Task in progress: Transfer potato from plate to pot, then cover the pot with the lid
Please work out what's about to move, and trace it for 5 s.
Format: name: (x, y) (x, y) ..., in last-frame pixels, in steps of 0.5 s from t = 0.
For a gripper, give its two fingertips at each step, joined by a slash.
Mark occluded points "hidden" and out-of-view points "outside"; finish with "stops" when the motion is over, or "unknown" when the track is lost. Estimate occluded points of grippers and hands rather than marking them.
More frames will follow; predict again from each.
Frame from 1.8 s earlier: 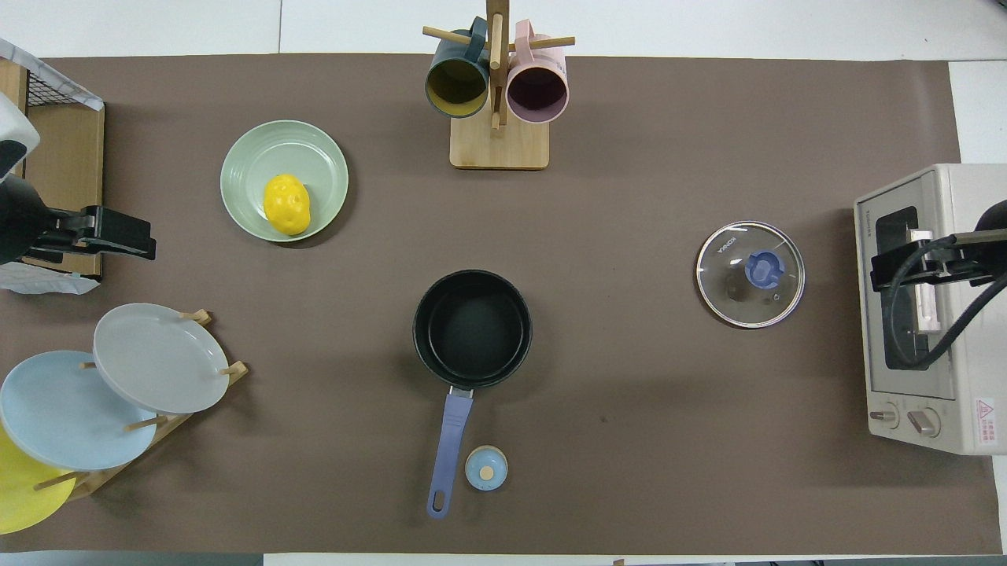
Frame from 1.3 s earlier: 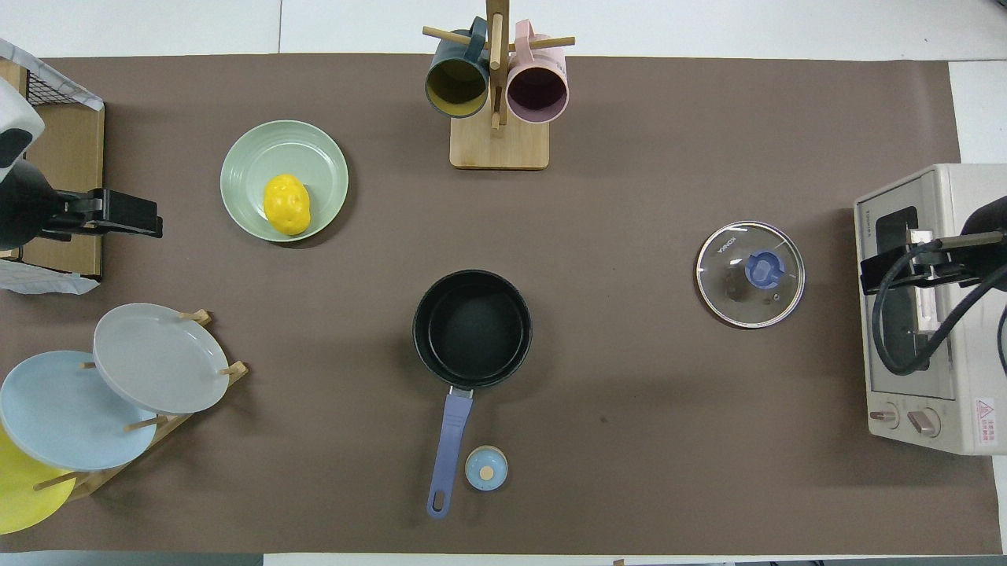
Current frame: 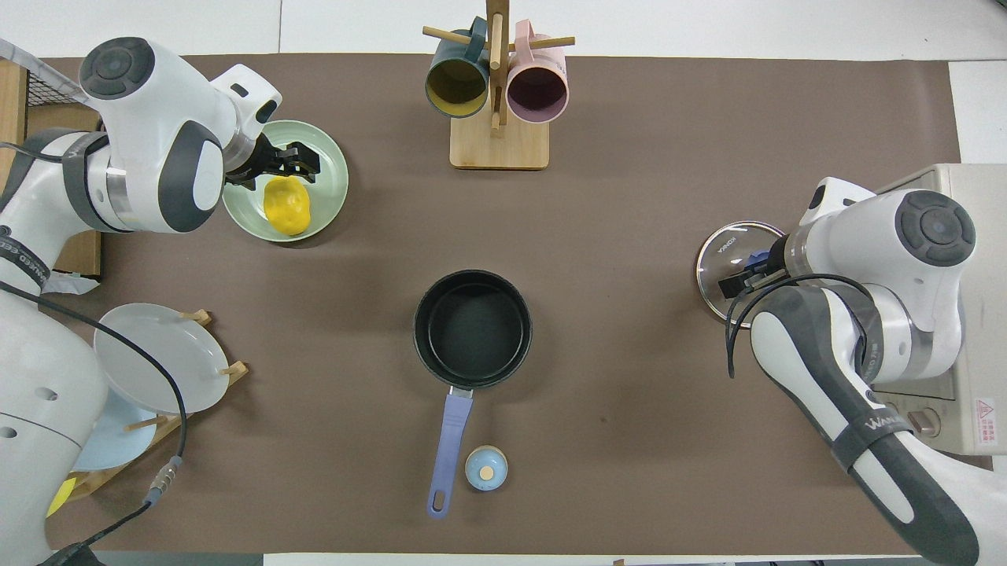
yellow potato: (286, 204) (286, 204) (285, 204) (268, 211) (285, 241) (419, 320) (467, 350) stops
glass lid with blue knob: (751, 274) (752, 274) (752, 274) (750, 273) (760, 264) (797, 251) (810, 270) (810, 270) (809, 270) (806, 266) (793, 261)
robot's left gripper: (309, 179)/(254, 187) (308, 190)/(254, 198) (299, 191)/(263, 197) (284, 177)/(243, 183) (329, 234)/(279, 240) (476, 319)/(430, 319) (489, 334)/(448, 329) (494, 337)/(456, 330) (491, 343)/(454, 336) (499, 338)/(444, 328) (460, 301)/(395, 297)
robot's right gripper: (780, 257)/(729, 280) (794, 262)/(742, 278) (790, 263)/(741, 277) (776, 267)/(741, 279) (799, 247)/(759, 261) (855, 242)/(806, 261) (850, 256)/(802, 274) (850, 256)/(802, 274) (850, 256)/(802, 274) (846, 252)/(798, 270) (825, 246)/(777, 262)

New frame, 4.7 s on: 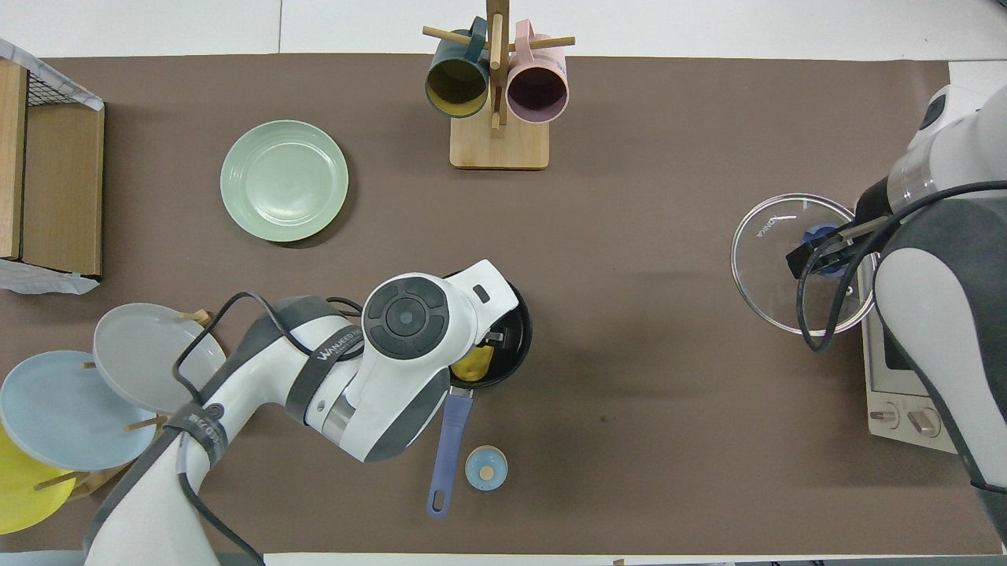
glass lid with blue knob: (804, 264) (786, 258) (527, 289) (500, 306) (477, 322) (471, 330) stops
robot's left gripper: (490, 333)/(432, 324) (427, 277)/(357, 278) (255, 237)/(175, 237) (162, 228)/(80, 226) (138, 239)/(50, 238) (121, 255)/(29, 254) (116, 245)/(26, 245) (120, 246)/(32, 246) (118, 243)/(30, 245) (105, 244)/(15, 245) (105, 244)/(14, 245)
robot's right gripper: (844, 251)/(796, 268) (758, 253)/(709, 267) (558, 285)/(511, 293) (498, 320)/(455, 326) (502, 325)/(459, 332) (489, 333)/(447, 338) (492, 330)/(450, 337) (492, 326)/(450, 333) (493, 326)/(451, 333) (494, 327)/(452, 335) (511, 311)/(447, 320)

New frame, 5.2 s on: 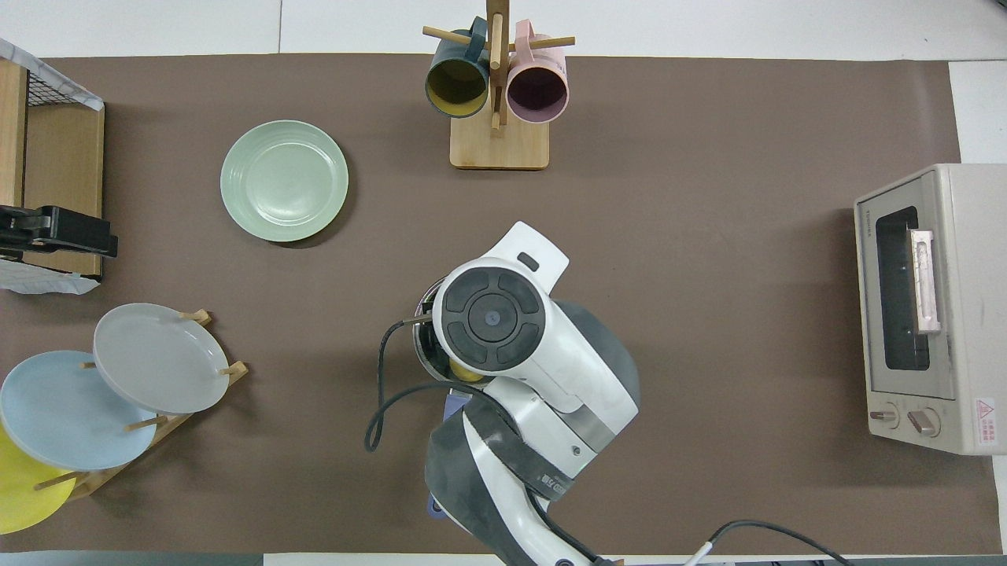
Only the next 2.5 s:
robot's right gripper: (531, 290)/(463, 296) (701, 255)/(617, 260) (883, 282)/(789, 291) (913, 275)/(823, 281) (923, 262)/(833, 268) (962, 261)/(871, 261)

